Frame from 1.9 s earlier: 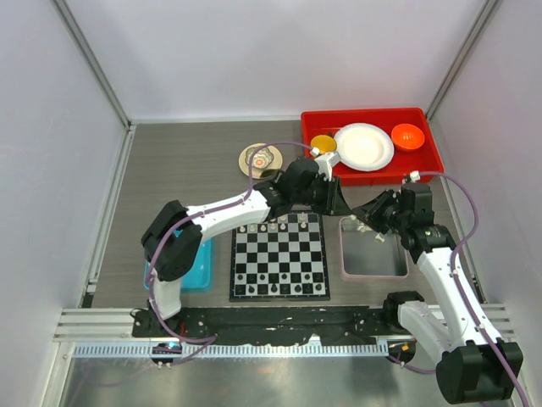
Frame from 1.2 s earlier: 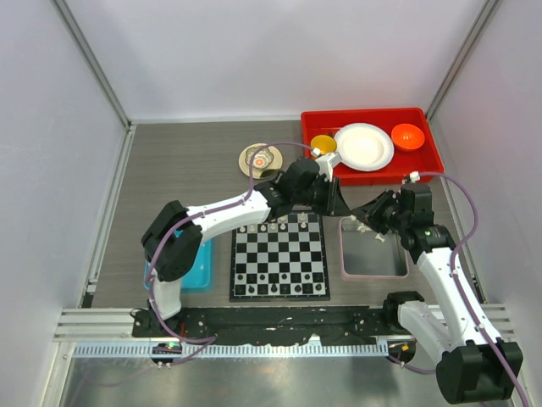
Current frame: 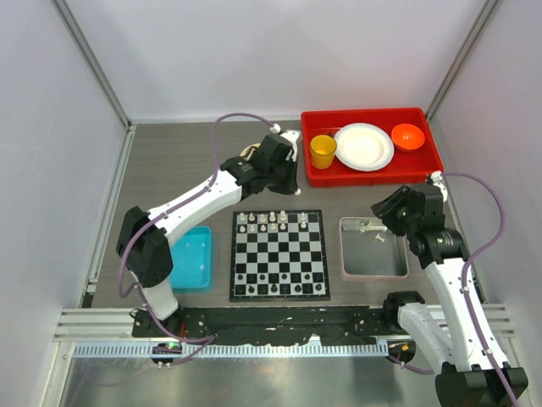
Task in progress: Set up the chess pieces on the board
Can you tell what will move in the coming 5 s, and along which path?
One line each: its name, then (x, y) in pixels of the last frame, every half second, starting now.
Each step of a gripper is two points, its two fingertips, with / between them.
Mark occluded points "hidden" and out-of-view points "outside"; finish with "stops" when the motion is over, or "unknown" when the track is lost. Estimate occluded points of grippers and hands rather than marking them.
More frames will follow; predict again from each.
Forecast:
white chess bishop: (297, 192) (288, 200) (288, 205) (292, 208) (292, 212) (291, 214) stops
robot's left gripper: (295, 188)/(297, 188) (286, 195)/(288, 196) (287, 200)/(289, 201) (291, 204)/(293, 204) (292, 208)/(294, 209) (291, 211)/(293, 212) (292, 213)/(295, 214) (291, 212)/(296, 214) stops

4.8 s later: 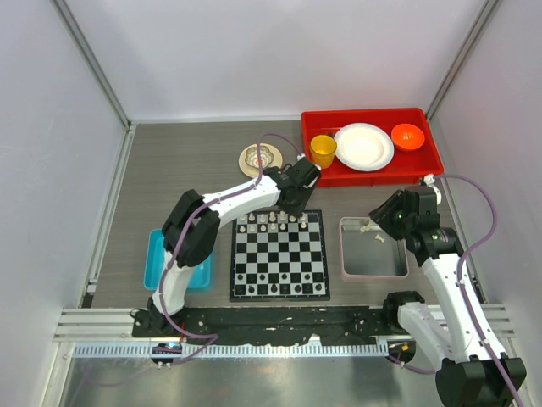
robot's left gripper: (292, 213)/(298, 216) (294, 202)/(303, 206) (287, 179)/(299, 185) (259, 172)/(271, 176) (263, 176)/(273, 180) stops
robot's right gripper: (371, 214)/(380, 222) (371, 214)/(380, 222) (379, 222)/(389, 230) (379, 227)/(390, 236) (381, 232)/(391, 241) (379, 236)/(390, 244) (375, 237)/(388, 247) (374, 235)/(386, 243) (376, 236)/(385, 242) (377, 236)/(385, 241) (371, 223)/(379, 227)

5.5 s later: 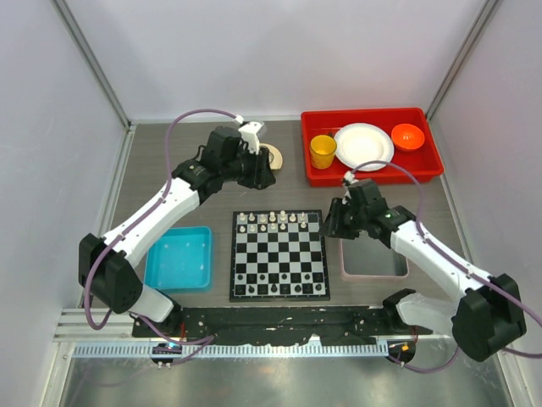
robot's right gripper: (322, 232)/(329, 233) (307, 244)/(315, 244) (305, 245)/(315, 245) (300, 241)/(312, 241) (321, 231)/(329, 234) (309, 239)/(318, 244) (302, 241)/(313, 247) (303, 241)/(310, 245) (305, 242)/(307, 244) (308, 238)/(311, 239) (307, 240)/(309, 240)

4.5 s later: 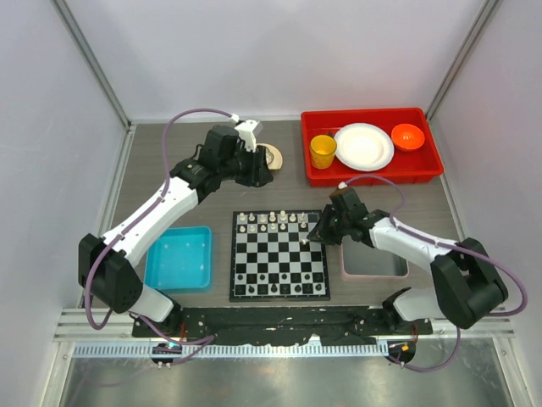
robot's right gripper: (309, 238)/(311, 239) (307, 240)/(309, 240) (316, 238)/(319, 238) (314, 237)/(317, 237) (315, 234)/(318, 234) (314, 236)/(320, 236) (310, 235)/(319, 234) (314, 230)/(323, 230) (312, 236)/(319, 235) stops

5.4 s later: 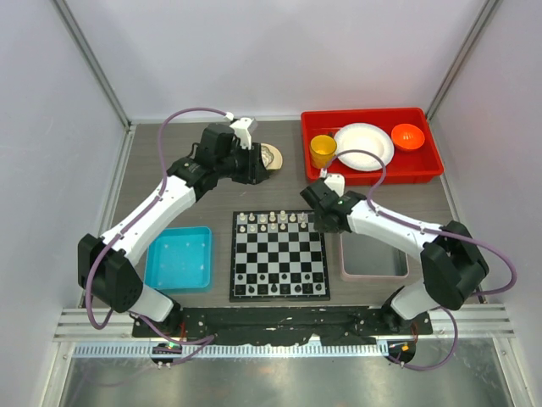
robot's left gripper: (258, 172)/(268, 175) (258, 172)/(268, 175) (258, 172)/(268, 174) (257, 172)/(267, 174) (257, 172)/(267, 174) (257, 172)/(267, 174) (254, 175)/(265, 177) (251, 182)/(261, 184) (251, 181)/(261, 184) (251, 182)/(261, 184) (246, 185)/(257, 188)
robot's right gripper: (322, 227)/(325, 227) (317, 216)/(320, 216) (313, 215)/(316, 216) (310, 214)/(316, 214) (311, 214)/(317, 214) (327, 192)/(336, 194) (366, 218)/(375, 222) (370, 226)/(377, 230) (365, 224)/(372, 227) stops

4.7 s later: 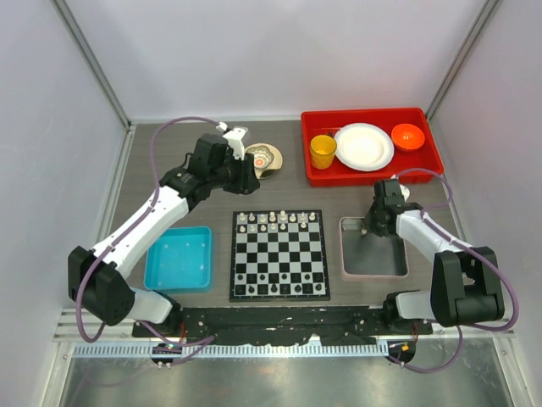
white chess pawn: (363, 231) (357, 222) (337, 208) (301, 226) (295, 226) stops
robot's right gripper: (365, 228)/(369, 230) (368, 227)/(370, 228) (333, 205)/(335, 205) (297, 223)/(299, 223) (295, 223)/(297, 223) (294, 224)/(296, 224) (293, 224)/(295, 224) (291, 224)/(296, 224) (297, 212)/(303, 213) (370, 220)/(375, 223) (377, 227)/(383, 231)

